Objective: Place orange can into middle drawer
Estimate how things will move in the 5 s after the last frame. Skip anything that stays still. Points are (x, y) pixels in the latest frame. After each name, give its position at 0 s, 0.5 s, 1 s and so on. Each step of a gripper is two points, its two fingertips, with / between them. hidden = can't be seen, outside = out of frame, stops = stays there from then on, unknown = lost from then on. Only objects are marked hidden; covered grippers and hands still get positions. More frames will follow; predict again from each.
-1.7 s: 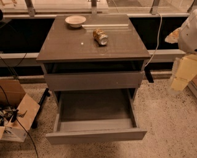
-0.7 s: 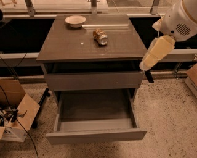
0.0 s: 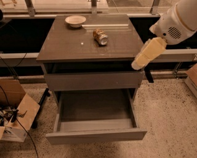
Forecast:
orange can: (101, 37) (101, 37) (101, 37) (101, 37) (101, 37) (101, 37) (101, 37) (101, 37) (101, 36) (103, 35) (104, 35)
robot gripper: (134, 67)/(150, 29) (118, 57)/(137, 27) (102, 47)/(124, 25) (91, 40)/(114, 24) (89, 40)/(112, 26) (87, 40)/(110, 27) (85, 41)/(108, 29) (86, 41)/(106, 31) (92, 40)/(104, 33) (95, 39)/(105, 33) (98, 38)/(107, 32)

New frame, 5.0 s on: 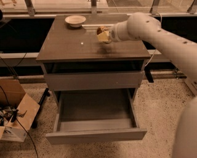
orange can: (104, 35) (108, 45) (111, 56) (112, 65) (115, 83) (119, 93) (119, 99) (117, 104) (117, 111) (117, 117) (117, 119)
robot gripper: (98, 38)/(107, 32) (103, 49)/(110, 42) (107, 60)/(113, 52) (109, 70)/(114, 60) (112, 86)/(116, 79) (116, 96)/(119, 89) (116, 101)/(119, 95) (114, 106)/(118, 100) (112, 113)/(119, 108) (111, 119)/(119, 115) (111, 121)/(120, 117)

